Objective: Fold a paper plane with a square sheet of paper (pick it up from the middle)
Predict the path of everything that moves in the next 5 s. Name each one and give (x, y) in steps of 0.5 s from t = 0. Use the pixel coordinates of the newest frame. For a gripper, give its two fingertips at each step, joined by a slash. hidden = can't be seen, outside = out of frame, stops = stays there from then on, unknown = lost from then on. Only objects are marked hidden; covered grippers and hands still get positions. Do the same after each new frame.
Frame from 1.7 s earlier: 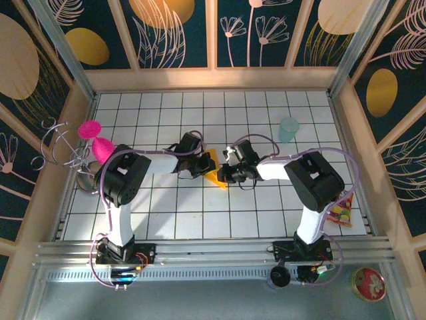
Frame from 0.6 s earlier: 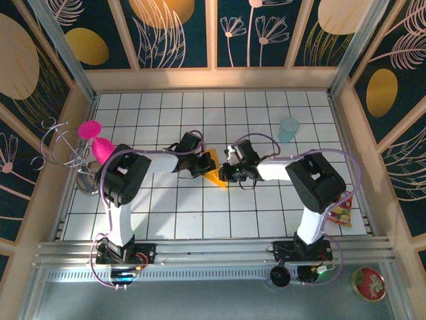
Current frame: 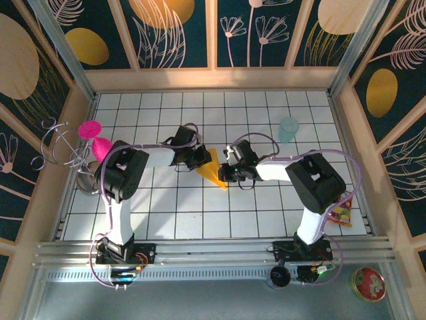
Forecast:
orange folded paper: (210, 165) (209, 163) (208, 160) (210, 161) (210, 161) (210, 160) (210, 156) (208, 142) (207, 141) (210, 140) (209, 138)
robot's left gripper: (210, 161)/(210, 161) (204, 154)/(205, 153) (196, 145)/(197, 144) (182, 140)/(185, 138) (190, 157)/(195, 151) (194, 158)/(199, 152) (195, 156)/(200, 150) (206, 146)/(208, 141) (212, 146)/(213, 143) (214, 145)/(214, 144) (213, 147)/(213, 147)
robot's right gripper: (219, 177)/(219, 177) (219, 174)/(219, 174) (219, 172)/(220, 172) (215, 166)/(218, 166) (217, 152)/(224, 154) (214, 157)/(218, 157) (215, 151)/(215, 151) (215, 136)/(215, 136) (214, 136)/(214, 136) (215, 135)/(215, 135) (225, 131)/(228, 135)

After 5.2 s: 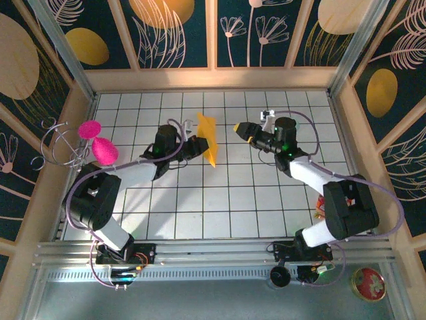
orange folded paper: (208, 137) (182, 130) (173, 145) (185, 153) (193, 153) (197, 154) (199, 154) (197, 156) (200, 158) (208, 161) (210, 163)
robot's left gripper: (210, 144)/(210, 144) (190, 136)/(190, 136) (181, 154)/(181, 154) (183, 161)/(187, 162) (197, 158)/(205, 159) (206, 147)/(216, 147) (198, 156)/(206, 153) (193, 161)/(201, 158) (194, 164)/(197, 163) (206, 164)/(208, 163) (202, 166)/(204, 165)
robot's right gripper: (234, 127)/(240, 132) (243, 130)/(251, 134) (243, 133)/(251, 138) (243, 135)/(251, 139) (243, 136)/(251, 140) (243, 135)/(251, 140) (241, 138)/(249, 142) (239, 139)/(246, 144) (222, 149)/(229, 153) (221, 152)/(227, 156) (221, 152)/(227, 156)

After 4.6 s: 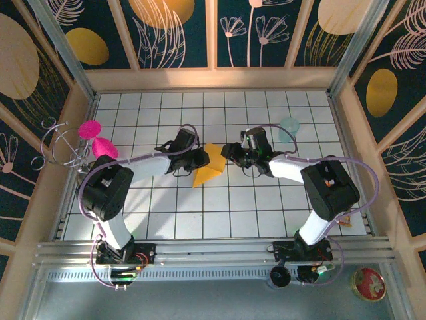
robot's left gripper: (205, 162)/(207, 161) (201, 170)/(203, 169) stops
robot's right gripper: (221, 152)/(227, 156) (221, 152)/(227, 156) (220, 159)/(226, 163) (219, 168)/(224, 170) (215, 167)/(220, 170) (219, 167)/(224, 170) (218, 167)/(223, 170) (216, 167)/(220, 170) (217, 168)/(222, 171) (215, 169)/(220, 172) (217, 168)/(218, 169)

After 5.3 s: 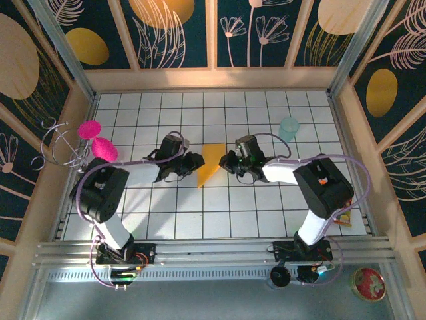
orange folded paper: (211, 161) (214, 158) (216, 155) (216, 155) (221, 159) (223, 160) (227, 162) (232, 161) (228, 165) stops
robot's left gripper: (200, 166)/(204, 163) (199, 156)/(209, 156) (208, 159)/(218, 164) (213, 164)/(220, 169) (216, 163)/(218, 165) (218, 167)/(218, 167) (223, 166)/(223, 166) (226, 165)/(226, 165) (225, 169)/(225, 169) (223, 174)/(223, 174) (222, 174)/(222, 174)
robot's right gripper: (219, 163)/(219, 164) (222, 157)/(222, 157) (224, 155)/(224, 155) (223, 155)/(223, 155) (223, 153)/(226, 157) (240, 143)/(247, 151) (241, 151)/(250, 157) (232, 155)/(243, 159) (230, 156)/(241, 160) stops

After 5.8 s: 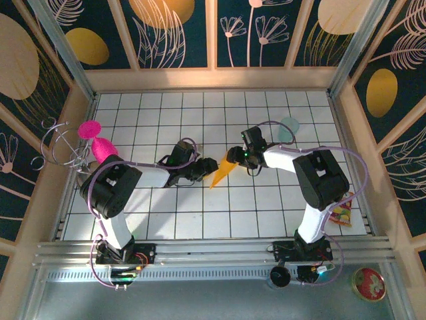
robot's left gripper: (212, 172)/(218, 168) (214, 173)/(221, 170) (213, 174)/(218, 173) (213, 175)/(216, 173) (213, 175)/(216, 174) (213, 175)/(216, 174) (213, 175)/(215, 174) (213, 175)/(214, 174) (211, 170)/(213, 169) (222, 159)/(222, 159) (227, 164)/(227, 164)
robot's right gripper: (229, 159)/(241, 163) (229, 159)/(241, 163) (230, 159)/(241, 163) (231, 160)/(241, 163) (231, 158)/(241, 162) (222, 151)/(227, 153) (224, 158)/(227, 159) stops

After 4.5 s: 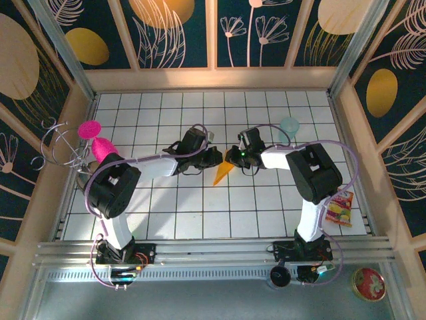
robot's left gripper: (222, 159)/(222, 159) (227, 164)/(227, 164) (225, 172)/(225, 172) (229, 168)/(229, 168) (225, 172)/(225, 172) (218, 181)/(218, 181) (219, 162)/(219, 162) (228, 171)/(228, 171) (226, 175)/(226, 175) (214, 189)/(214, 189) (214, 179)/(214, 179)

